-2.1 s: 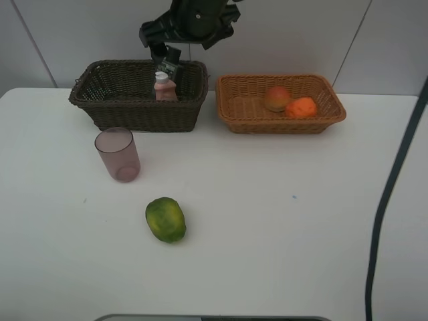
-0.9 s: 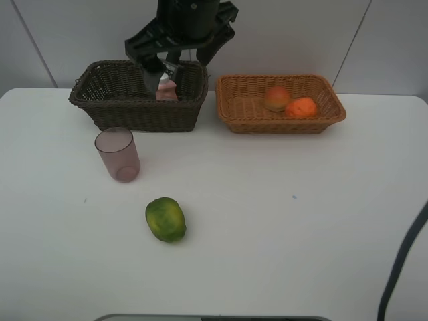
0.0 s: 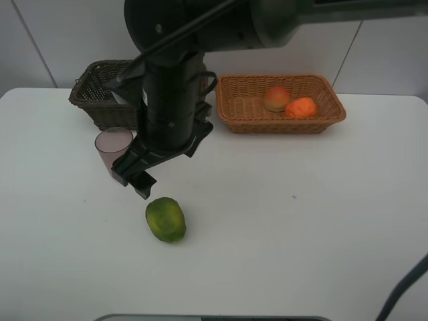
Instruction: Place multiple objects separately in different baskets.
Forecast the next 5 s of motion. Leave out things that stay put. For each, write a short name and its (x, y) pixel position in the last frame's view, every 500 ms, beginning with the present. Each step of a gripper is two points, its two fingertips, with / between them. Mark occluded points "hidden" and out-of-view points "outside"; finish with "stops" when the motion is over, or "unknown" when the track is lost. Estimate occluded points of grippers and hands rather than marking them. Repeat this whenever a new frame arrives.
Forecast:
green mango: (166, 219) (166, 219) (166, 219) (166, 219) (172, 214) (192, 174) (213, 135) (247, 86) (253, 84) (247, 97) (248, 105)
right gripper: (145, 198)/(190, 156) (143, 222)/(190, 182) (139, 241)/(188, 205) (143, 248)/(188, 213) (156, 233)/(185, 208) (176, 191)/(206, 169) (196, 149)/(227, 129) (231, 94)/(261, 83) (239, 89)/(267, 82) (233, 101)/(260, 96) (236, 105)/(266, 101)

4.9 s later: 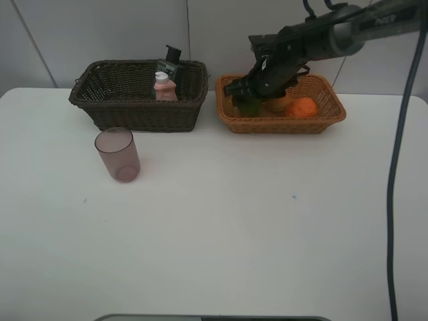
right gripper: (235, 107)/(263, 102) (237, 101)/(274, 95) (264, 99)/(310, 95) (304, 100)/(358, 98) outside outside outside outside outside outside outside

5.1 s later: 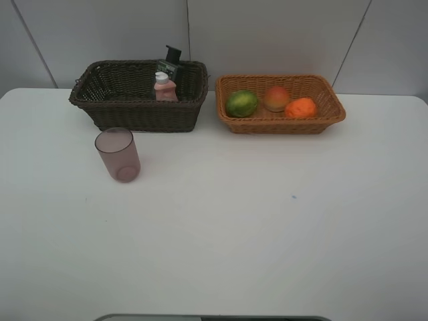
translucent pink cup: (118, 154) (118, 154) (118, 154) (118, 154) (118, 154) (118, 152) (118, 150) (110, 130) (102, 91) (101, 62) (109, 75)
left gripper: outside (2, 139)/(7, 145) (44, 133)/(74, 140) (72, 135)/(116, 140) (81, 147)/(119, 150) (90, 150)/(114, 152) (99, 153)/(109, 154) (92, 133)/(98, 133) (82, 96)/(89, 95) (83, 70)/(89, 68) (92, 82)/(98, 81)

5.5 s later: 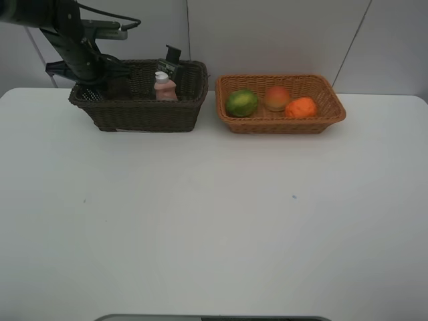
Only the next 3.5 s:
left gripper: (101, 94)/(106, 92) (80, 94)/(122, 90) (42, 41)/(91, 43) outside outside outside outside outside

